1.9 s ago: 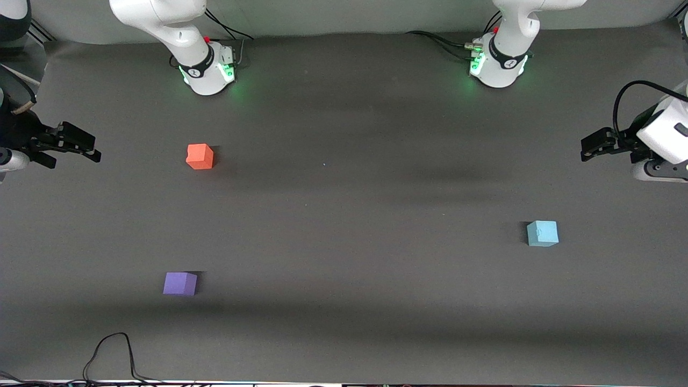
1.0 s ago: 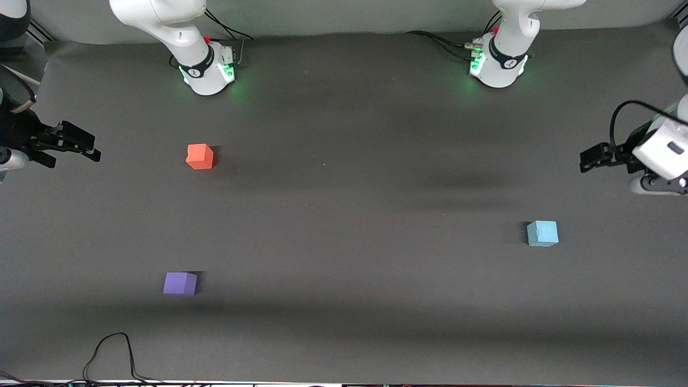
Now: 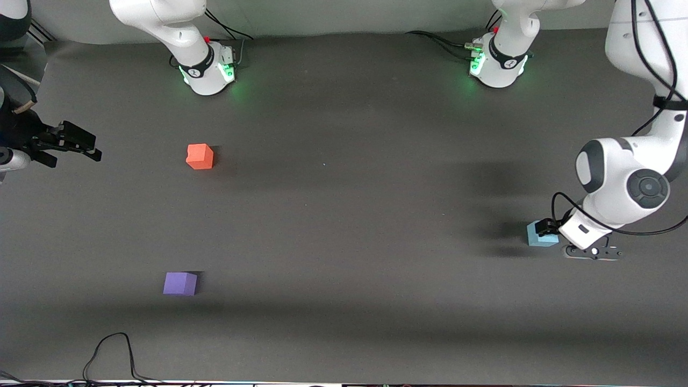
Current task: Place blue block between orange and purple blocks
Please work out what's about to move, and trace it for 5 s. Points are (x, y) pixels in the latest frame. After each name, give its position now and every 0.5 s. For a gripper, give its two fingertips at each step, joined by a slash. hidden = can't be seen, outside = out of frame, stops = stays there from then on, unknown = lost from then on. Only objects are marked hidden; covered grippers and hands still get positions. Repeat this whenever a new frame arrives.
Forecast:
light blue block: (543, 233) (543, 233) (549, 229) (564, 217) (575, 209) hidden hidden hidden hidden (328, 192) (328, 192)
robot's left gripper: (541, 234)/(574, 235) (531, 237)/(562, 238) (535, 237)/(553, 238) (560, 231)/(579, 231) (537, 215)/(559, 212) (396, 199)/(416, 194) (321, 190)/(338, 188) (319, 197)/(334, 195) (316, 197)/(345, 194) (385, 225)/(420, 215) (516, 219)/(554, 213)
robot's right gripper: (58, 163)/(99, 158) (61, 163)/(101, 157) (62, 163)/(102, 157) (62, 163)/(103, 157) (63, 163)/(103, 157) (63, 163)/(103, 157) (64, 163)/(104, 157) (65, 163)/(105, 158) (66, 164)/(106, 158) (109, 158)/(148, 151) (233, 117)/(274, 114)

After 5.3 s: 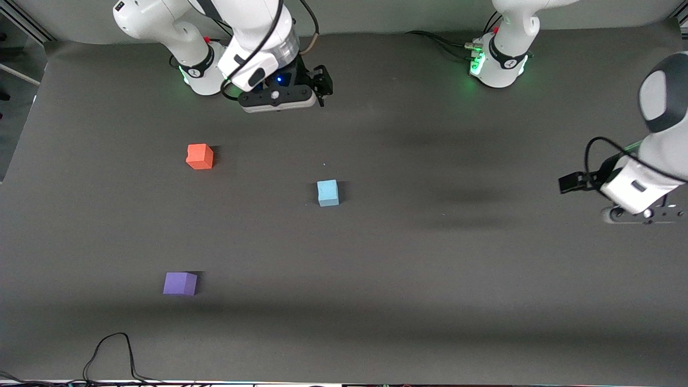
light blue block: (328, 192) (328, 192) (328, 192) (328, 192) (328, 192) (328, 192) (315, 181) (268, 166) (181, 157) (109, 157) (131, 186)
robot's left gripper: (563, 190)/(604, 188) (580, 176)/(623, 175) (582, 171)/(626, 171) (588, 165)/(633, 164) stops
robot's right gripper: (280, 108)/(319, 104) (294, 131)/(330, 128) (302, 169)/(332, 166) (310, 191)/(338, 188) (311, 196)/(338, 194) (317, 197)/(334, 197) (316, 185)/(333, 185) (252, 163)/(273, 161) (166, 169)/(188, 167) (91, 156)/(113, 153) (124, 193)/(141, 192)

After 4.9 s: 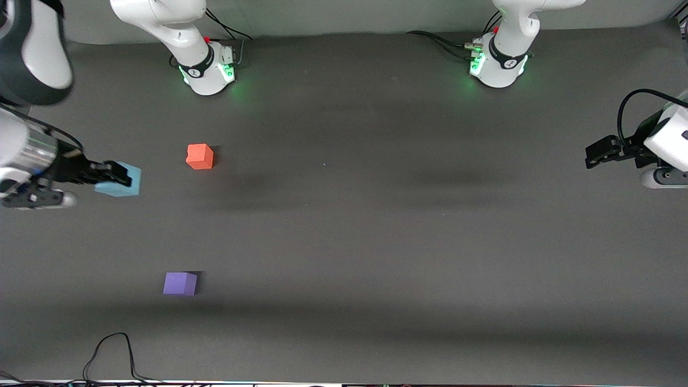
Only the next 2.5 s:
light blue block: (118, 178) (170, 209) (191, 218) stops
robot's right gripper: (111, 184)/(130, 183) (167, 213)/(182, 212) (184, 222)/(199, 221) (166, 218)/(194, 216) (110, 178)/(144, 173) (66, 145)/(104, 138)

